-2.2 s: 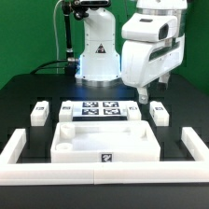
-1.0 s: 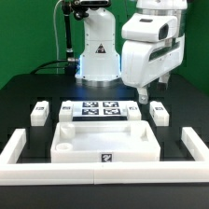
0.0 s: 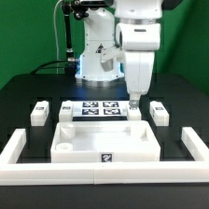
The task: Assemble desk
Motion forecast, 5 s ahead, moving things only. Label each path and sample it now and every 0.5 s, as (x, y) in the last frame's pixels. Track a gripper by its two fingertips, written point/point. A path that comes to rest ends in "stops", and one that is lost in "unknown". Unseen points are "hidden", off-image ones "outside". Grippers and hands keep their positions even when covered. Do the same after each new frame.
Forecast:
white tabletop: (105, 143) (105, 143) (105, 143) (105, 143) (105, 144) (108, 145) (129, 148) (142, 150) stops
gripper: (131, 106)/(128, 95) (103, 123)/(100, 110) (99, 132)/(97, 120) (103, 132)/(102, 123) (102, 128)/(102, 127) (102, 128)/(102, 127) (124, 130)/(124, 129) (137, 134)/(136, 133) (136, 134)/(136, 132) (138, 140)/(134, 127) (138, 140)/(134, 127)

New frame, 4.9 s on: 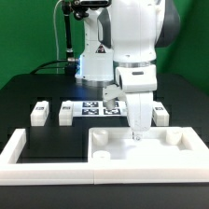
gripper: (138, 140)/(134, 127) (139, 125)/(142, 115) (149, 116)/(166, 108) (151, 111)/(179, 107) (154, 110)/(181, 107) (156, 110)/(183, 106) (152, 112)/(179, 109) (150, 115)/(176, 112) (152, 120)/(178, 117) (159, 119)/(171, 118) (159, 119)/(171, 118)

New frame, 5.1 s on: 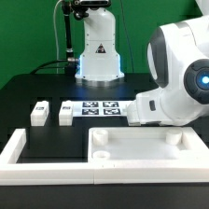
white table leg: (163, 113) (159, 95) (154, 89) (155, 84) (157, 79) (169, 77) (175, 84) (179, 95) (186, 107) (187, 112) (190, 120)
gripper: (159, 119)/(171, 117) (157, 98)/(169, 96) (155, 98)/(167, 94) (154, 100)/(167, 97) (152, 64)/(167, 60) (158, 62)/(173, 59) (170, 60)/(185, 58) (172, 68)/(188, 67) (179, 82)/(194, 81) (180, 87)/(195, 85) (184, 97)/(199, 95)

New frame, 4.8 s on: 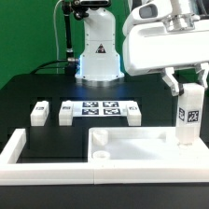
white table leg: (189, 118) (191, 125) (193, 126) (194, 127) (194, 127) (194, 127) (194, 127) (194, 127) (194, 127) (191, 127) (189, 128)
gripper: (183, 93)/(198, 91) (184, 101)/(199, 99) (188, 104)/(203, 101) (190, 104)/(204, 102) (180, 105)/outside (180, 105)/outside (181, 107)/outside (177, 109)/outside (175, 109)/(207, 101) (182, 107)/(199, 105) (185, 106)/(202, 107)

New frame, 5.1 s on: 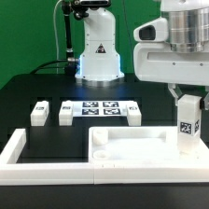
gripper: (186, 106)/(202, 108) (190, 105)/(201, 109) (187, 104)/outside (179, 106)/outside (174, 112)/(207, 105) (182, 109)/(202, 107) (182, 109)/(200, 110) (188, 108)/(198, 112) (186, 105)/(204, 113) (178, 106)/outside (172, 109)/outside

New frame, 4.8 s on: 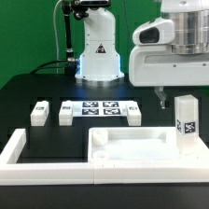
white table leg: (187, 128) (189, 128) (190, 128) (190, 128) (193, 128) (192, 128) (190, 128) (191, 128) stops
gripper: (171, 108)/outside (176, 109)/(207, 106) (184, 107)/(201, 108) (183, 107)/(197, 110) (198, 105)/(204, 111) (184, 104)/outside (178, 109)/outside (181, 110)/outside (187, 109)/(204, 111) (188, 109)/(198, 114) (187, 109)/(197, 115)

